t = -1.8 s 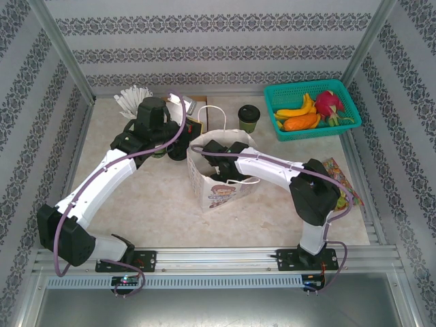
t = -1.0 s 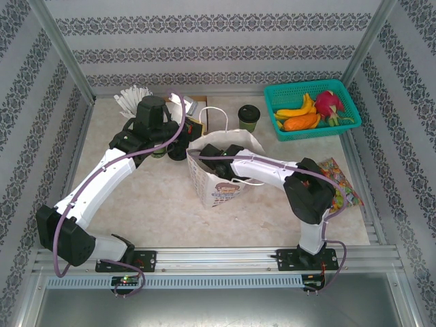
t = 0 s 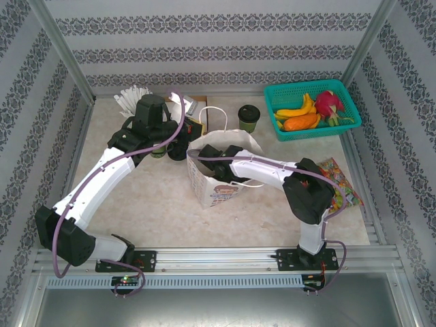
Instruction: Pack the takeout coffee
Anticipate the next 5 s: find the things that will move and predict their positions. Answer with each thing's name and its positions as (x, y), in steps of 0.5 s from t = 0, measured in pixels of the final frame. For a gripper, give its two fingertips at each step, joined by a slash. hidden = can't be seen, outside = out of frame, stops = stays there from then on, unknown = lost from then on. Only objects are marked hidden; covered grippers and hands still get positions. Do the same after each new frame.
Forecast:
white printed paper bag: (221, 167) (220, 167) (218, 168) (218, 171) (217, 174) (222, 178) (219, 177) (217, 172) (215, 167) stops
robot's left gripper: (204, 127)/(204, 127) (203, 129)/(204, 129) (202, 132)/(202, 133) (200, 135)/(200, 136) (198, 136)/(199, 137) (198, 138)/(198, 138) (197, 138)/(198, 138) (193, 136)/(194, 136) (192, 138)/(192, 138) (198, 147)/(206, 148) (174, 145)/(190, 163)
robot's right gripper: (228, 187)/(230, 186) (226, 188)/(229, 187) (220, 182)/(224, 179) (211, 181)/(221, 176) (206, 164)/(220, 157) (222, 136)/(244, 128) (235, 134)/(259, 130) (254, 152)/(276, 162) (236, 152)/(240, 154) (231, 129)/(231, 129) (220, 128)/(220, 128)

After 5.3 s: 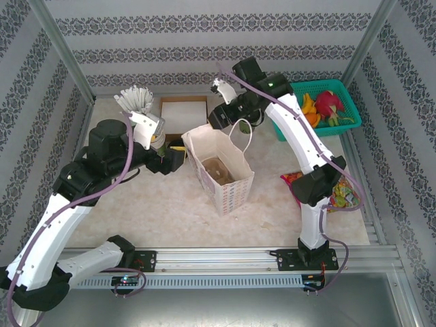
white printed paper bag: (219, 167) (222, 166) (221, 166) (221, 166) (209, 166) (204, 166) stops
brown cardboard cup carrier: (220, 176) (221, 176) (220, 176) (220, 176) (209, 177) stops
robot's left gripper: (160, 133)/(184, 149) (133, 115)/(163, 119) (152, 107)/(177, 102) (172, 128)/(195, 123) (164, 143)/(188, 138) (154, 138)/(178, 132) (137, 132)/(162, 124) (140, 131)/(165, 125) (129, 134)/(155, 126) (138, 132)/(163, 125) (138, 134)/(163, 126)
robot's right gripper: (211, 124)/(220, 120) (233, 123)/(259, 115) (247, 159)/(271, 153) (241, 189)/(260, 178) (227, 184)/(239, 171) (228, 178)/(242, 162) (254, 142)/(278, 136) (253, 119)/(276, 121) (242, 112)/(262, 115) (239, 113)/(259, 114) (239, 113)/(259, 115)

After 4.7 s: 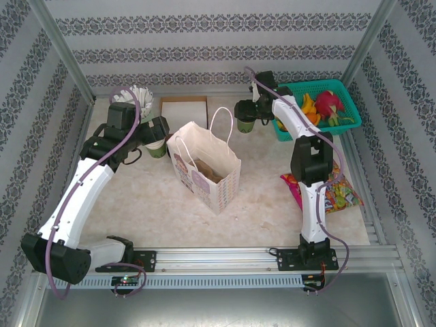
green coffee cup with black lid: (247, 118) (247, 118) (248, 122) (254, 141) (258, 164) (263, 180) (263, 188) stops
robot's right gripper: (240, 114)/(260, 116) (238, 113)/(257, 115) (240, 114)/(256, 117) (246, 135)/(263, 138) (249, 159)/(267, 161) (255, 175)/(273, 177) (254, 183)/(276, 185) (254, 174)/(277, 179) (253, 180)/(278, 183) stops

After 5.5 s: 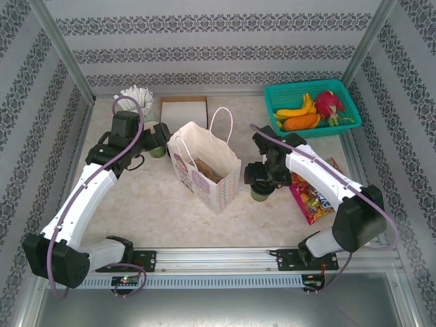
green coffee cup with black lid: (262, 188) (262, 188) (262, 187) (265, 186) (269, 183) (273, 180) (270, 164) (252, 148) (227, 143) (215, 150) (208, 154)
robot's left gripper: (140, 140)/(164, 132) (140, 140)/(164, 132) (140, 140)/(164, 132) (141, 140)/(165, 133) (145, 129)/(169, 125) (173, 119)/(190, 127) (182, 125)/(194, 132) (182, 122)/(196, 131) (176, 121)/(194, 128) (156, 115)/(179, 120) (158, 125)/(177, 123)
robot's right gripper: (251, 183)/(277, 184) (251, 187)/(277, 188) (250, 186)/(275, 186) (252, 187)/(275, 186) (257, 186)/(279, 185) (263, 181)/(287, 179) (262, 165)/(288, 162) (247, 149)/(272, 145) (219, 150)/(244, 141) (205, 156)/(228, 145) (197, 159)/(219, 148)

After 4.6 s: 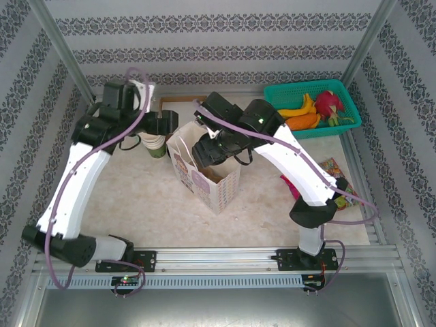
green coffee cup with black lid: (213, 153) (207, 154) (208, 158) (209, 161) (211, 167) (214, 170) (213, 172) (213, 173) (213, 175) stops
robot's left gripper: (152, 115)/(176, 119) (161, 127)/(179, 125) (168, 139)/(180, 138) (172, 143)/(175, 143) (171, 145)/(172, 145) (168, 146)/(171, 146) (163, 142)/(176, 143) (171, 134)/(182, 138) (179, 131)/(184, 133) (184, 133)/(184, 133) (184, 133)/(185, 134)
robot's right gripper: (203, 157)/(226, 146) (197, 160)/(219, 149) (197, 161)/(220, 151) (200, 165)/(221, 154) (201, 171)/(222, 160) (208, 172)/(229, 161) (204, 177)/(225, 165) (204, 176)/(223, 164) (205, 178)/(224, 165) (207, 181)/(226, 169) (207, 182)/(226, 169)

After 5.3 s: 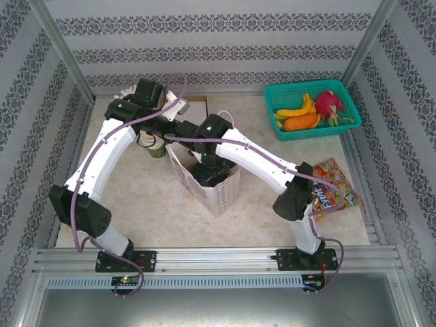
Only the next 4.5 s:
robot's right gripper: (206, 185)/(225, 171) (207, 192)/(225, 178) (208, 190)/(226, 176) (209, 189)/(227, 175) (211, 187)/(229, 173) stops

